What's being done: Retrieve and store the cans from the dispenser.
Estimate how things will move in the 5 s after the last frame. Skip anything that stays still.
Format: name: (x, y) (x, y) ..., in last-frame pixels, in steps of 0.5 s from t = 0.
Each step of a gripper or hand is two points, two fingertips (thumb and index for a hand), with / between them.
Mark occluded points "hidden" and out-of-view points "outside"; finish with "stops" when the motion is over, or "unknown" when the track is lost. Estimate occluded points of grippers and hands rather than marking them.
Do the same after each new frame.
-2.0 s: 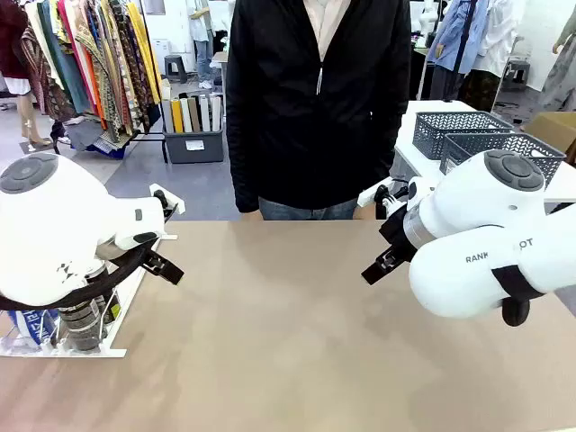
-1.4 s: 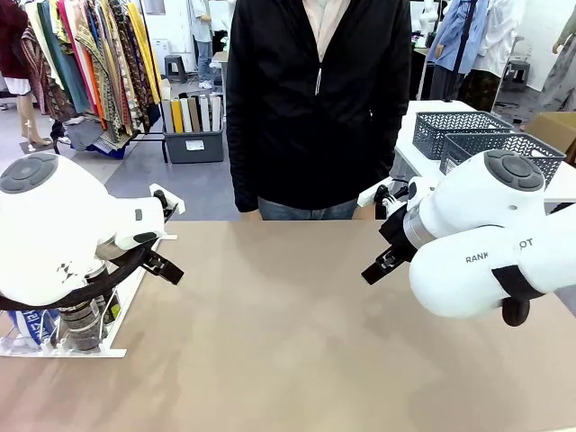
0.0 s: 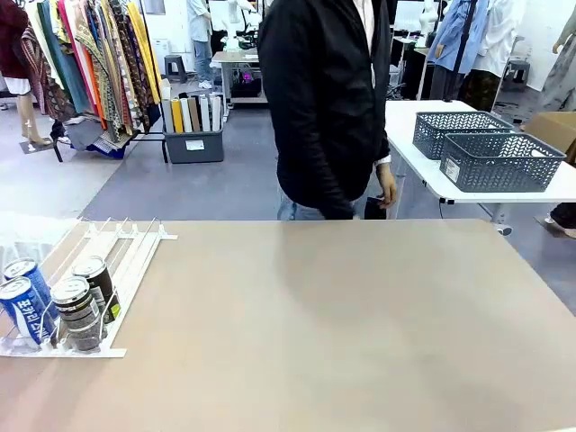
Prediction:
dark gray plastic basket: (500, 163) (500, 163) (510, 169) (506, 225) (463, 269) (454, 278) stops
hand on the left: (360, 233)/(353, 245) (455, 163)/(465, 178) (476, 155)/(490, 166) (442, 184)/(451, 200) (394, 207)/(391, 228) (370, 214)/(363, 235) (302, 225)/(296, 236) (297, 226)/(291, 237) (292, 226)/(286, 238) (276, 223)/(271, 235) (262, 221)/(256, 233)
hand on the right: (382, 195)/(384, 207) (432, 140)/(435, 151) (455, 133)/(455, 144) (474, 166)/(481, 175) (458, 203)/(469, 209) (445, 211)/(453, 218) (402, 216)/(405, 228) (400, 218)/(403, 229) (393, 218)/(397, 230) (376, 218)/(381, 230) (354, 217)/(359, 229)
robot's left gripper: outside outside outside outside outside outside (29, 278)/outside (38, 293)/outside (44, 300)/outside (36, 308)/(0, 315) (23, 312)/(16, 313)

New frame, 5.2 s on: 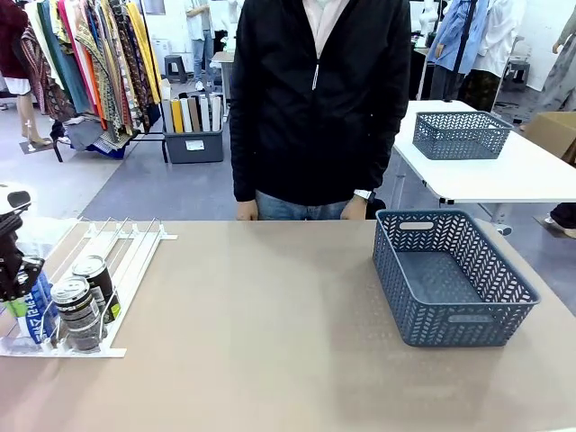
blue drink can: (35, 311) (31, 313) (26, 314) (27, 312) (27, 312) (27, 312) (27, 313) (23, 305) (26, 277) (31, 245) (37, 213)
blue drink can: (33, 292) (33, 292) (33, 292) (32, 293) (32, 293) (32, 293) (32, 295) (31, 296) (27, 301) (23, 308) (19, 315)
hand on the right: (343, 217)/(348, 229) (347, 216)/(352, 228) (345, 216)/(350, 228) (344, 215)/(349, 227) (344, 215)/(348, 226) (349, 215)/(354, 227) (352, 216)/(357, 228) stops
robot's left gripper: (20, 313)/(19, 313) (32, 311)/(8, 315) (32, 293)/outside (29, 270)/outside (48, 291)/outside (51, 292)/outside (42, 297)/(8, 303) (38, 293)/(5, 298) outside outside outside

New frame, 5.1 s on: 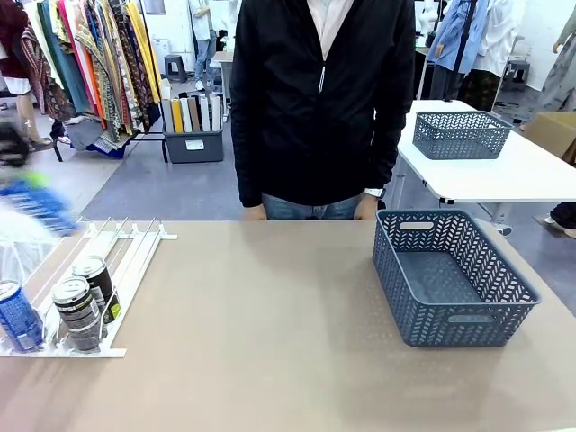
blue drink can: (38, 206) (223, 249) (266, 274) (265, 277) (265, 287) (265, 289) (265, 289) (282, 280) (368, 244) (446, 236) (449, 242)
hand on the left: (265, 225)/(259, 237) outside outside outside outside outside outside (295, 246)/(286, 260) (375, 209)/(371, 223) (452, 208)/(468, 217) (410, 211)/(422, 221)
hand on the right: (356, 218)/(360, 229) (353, 218)/(358, 229) (351, 218)/(357, 229) (351, 218)/(356, 230) (350, 219)/(356, 231) (349, 220)/(354, 232) (348, 218)/(352, 229) (349, 216)/(352, 226) (355, 214)/(359, 224) (369, 215)/(374, 222) (377, 215)/(382, 224)
robot's left gripper: (29, 188)/outside (259, 246)/(235, 241) (279, 269)/(258, 260) (277, 269)/(255, 260) (283, 268)/(249, 254) (273, 246)/(235, 236) (119, 182)/(96, 209) outside outside outside outside

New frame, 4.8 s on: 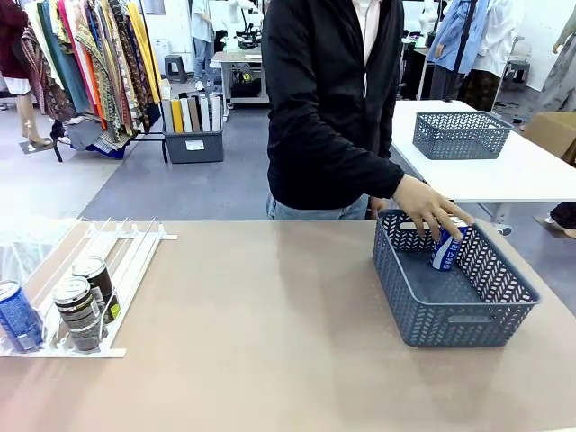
blue drink can: (18, 316) (18, 316) (18, 316) (18, 316) (18, 316) (18, 316) (18, 316) (18, 317) (17, 311) (14, 289) (7, 258)
hand on the left: (452, 213)/(472, 223) (347, 207)/(347, 216) (317, 216)/(312, 225) (305, 227)/(299, 238) (297, 228)/(290, 239) (283, 220)/(276, 232) (267, 226)/(261, 237) (260, 228)/(254, 239) stops
hand on the right: (373, 215)/(377, 223) (385, 214)/(389, 224) (392, 214)/(396, 225) (399, 216)/(402, 226) (396, 216)/(399, 227) (386, 217)/(390, 228) (364, 220)/(369, 231) (353, 220)/(358, 232) stops
robot's left gripper: outside outside outside (6, 228)/outside (19, 280)/outside (32, 308)/outside (33, 307)/outside (29, 309)/outside (27, 310)/outside (12, 267)/outside outside

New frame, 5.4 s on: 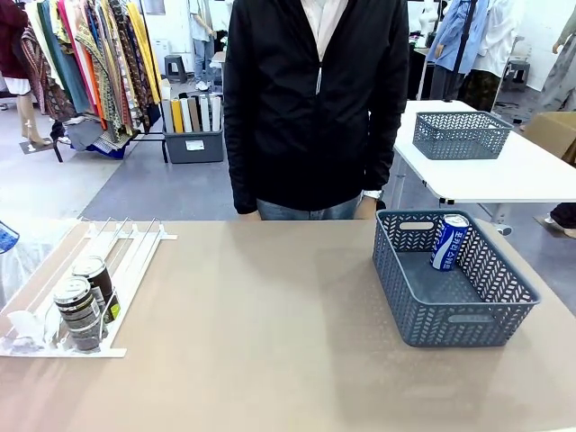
blue drink can: (2, 233) (94, 242) (185, 251) (277, 260) (278, 264) (278, 268) (278, 272) (278, 272) (278, 272) (308, 256) (409, 227)
hand on the left: (261, 229)/(256, 240) outside outside outside outside outside outside outside (291, 234)/(273, 242) (320, 232)/(309, 245) (413, 202)/(425, 206)
hand on the right: (356, 219)/(361, 230) (356, 219)/(362, 230) (357, 219)/(362, 230) (357, 219)/(363, 230) (357, 219)/(362, 231) (356, 219)/(361, 231) (356, 220)/(360, 231) (357, 218)/(361, 229) (358, 217)/(363, 228) (364, 214)/(368, 224) (371, 209)/(375, 220)
robot's left gripper: outside (77, 207)/(45, 210) (266, 235)/(244, 230) (287, 260)/(265, 253) (284, 269)/(263, 262) (287, 269)/(263, 260) (291, 254)/(256, 241) (236, 195)/(203, 197) (51, 172)/(38, 205) outside outside

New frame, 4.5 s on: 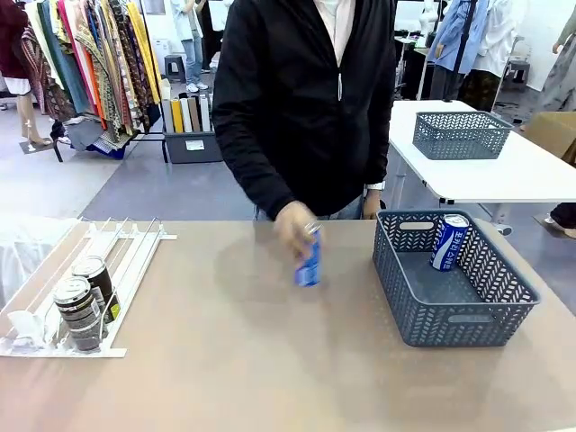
dark gray plastic basket: (454, 278) (454, 278) (454, 278) (454, 278) (454, 278) (454, 278) (454, 278) (454, 269) (483, 189) (486, 165) (498, 163)
blue drink can: (449, 242) (449, 242) (449, 242) (448, 243) (448, 243) (448, 243) (448, 243) (442, 235) (453, 170) (449, 154) (462, 151)
blue drink can: (308, 256) (409, 227) (411, 238) (412, 242) (412, 242) (412, 242) (412, 242) (409, 235) (438, 177) (454, 162) (468, 159)
hand on the left: (320, 232)/(309, 245) (413, 202)/(425, 206) (364, 212)/(368, 220) (300, 217)/(293, 224) (298, 221)/(292, 229) (296, 224)/(290, 235) (367, 207)/(364, 227) (382, 212)/(388, 245) (436, 168)/(454, 184) (465, 156)/(476, 166) (476, 156)/(481, 174)
hand on the right: (364, 214)/(368, 224) (371, 209)/(375, 220) (377, 211)/(381, 222) (383, 213)/(387, 225) (391, 212)/(395, 223) (400, 210)/(403, 221) (468, 193)/(482, 215) (439, 204)/(447, 208) (432, 150)/(436, 156) (432, 135)/(436, 142) (445, 130)/(441, 142)
robot's left gripper: outside outside outside (39, 219)/outside (68, 255)/(12, 250) (69, 258)/(14, 254) (95, 287)/(45, 287) (102, 299)/(53, 302) (100, 298)/(55, 302) (93, 301)/(60, 304) (83, 286)/(48, 288)

